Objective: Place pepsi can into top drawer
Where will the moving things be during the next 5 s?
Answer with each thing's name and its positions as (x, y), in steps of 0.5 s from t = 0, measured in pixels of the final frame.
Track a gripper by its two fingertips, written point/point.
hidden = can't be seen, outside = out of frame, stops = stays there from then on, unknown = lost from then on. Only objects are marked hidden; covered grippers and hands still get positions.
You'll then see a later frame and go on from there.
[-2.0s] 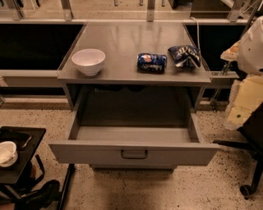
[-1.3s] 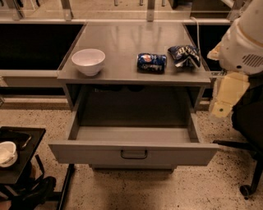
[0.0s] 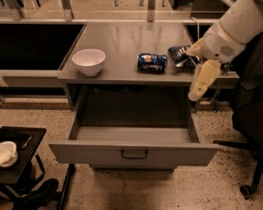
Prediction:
blue pepsi can: (152, 62) (152, 62) (152, 62) (152, 62) (152, 62) (152, 62) (152, 62) (152, 62) (151, 62) (155, 58) (161, 56)
robot gripper: (193, 98)/(187, 52) (170, 80)/(167, 40) (159, 73)/(159, 35) (155, 70)/(157, 33) (151, 68)/(155, 32) (150, 74)/(155, 43) (149, 77)/(154, 48) (147, 75)/(151, 51) (147, 71)/(149, 55) (151, 67)/(152, 51) (156, 66)/(153, 50)

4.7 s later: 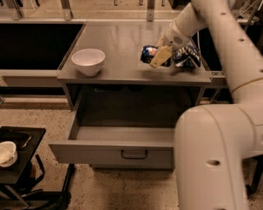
blue pepsi can: (156, 56) (163, 56) (170, 55) (174, 60) (170, 75) (165, 93) (159, 118) (150, 119) (145, 118) (147, 124) (148, 129)
robot gripper: (152, 66)/(153, 50) (158, 67)/(153, 49) (163, 68)/(153, 49) (165, 73)/(153, 54) (161, 87)/(149, 69) (157, 104)/(147, 88) (152, 127)/(146, 112) (144, 127)/(142, 113) (140, 126)/(140, 112) (142, 132)/(142, 119) (143, 137)/(143, 124)

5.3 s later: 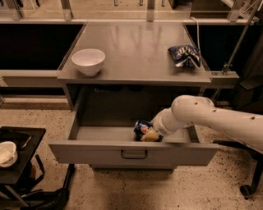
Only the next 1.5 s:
blue pepsi can: (148, 132) (148, 131) (151, 135) (154, 138)
robot gripper: (143, 140)/(143, 126) (143, 139)/(144, 125) (143, 142)/(147, 122) (143, 146)/(150, 120)

